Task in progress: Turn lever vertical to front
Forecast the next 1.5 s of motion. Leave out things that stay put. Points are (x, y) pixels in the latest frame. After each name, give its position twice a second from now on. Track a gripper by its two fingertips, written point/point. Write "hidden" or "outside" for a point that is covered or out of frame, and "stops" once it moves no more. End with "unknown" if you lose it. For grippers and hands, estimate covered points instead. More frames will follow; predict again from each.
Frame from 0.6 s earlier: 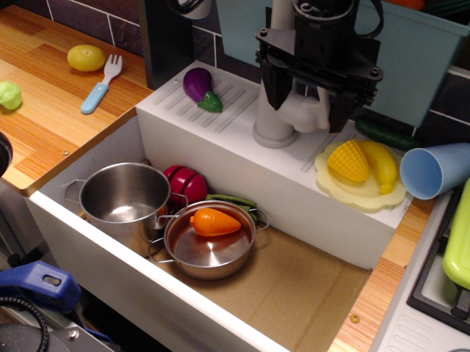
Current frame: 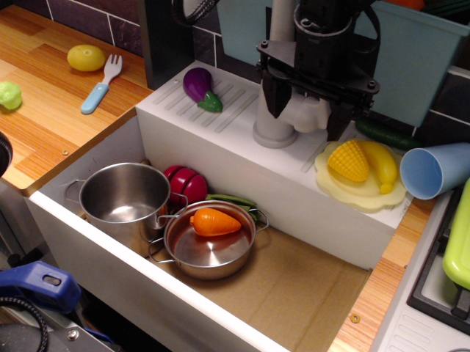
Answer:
black robot gripper: (276, 118)/(332, 142) (293, 97)/(347, 120) (303, 80)/(353, 103) (313, 86)/(334, 94)

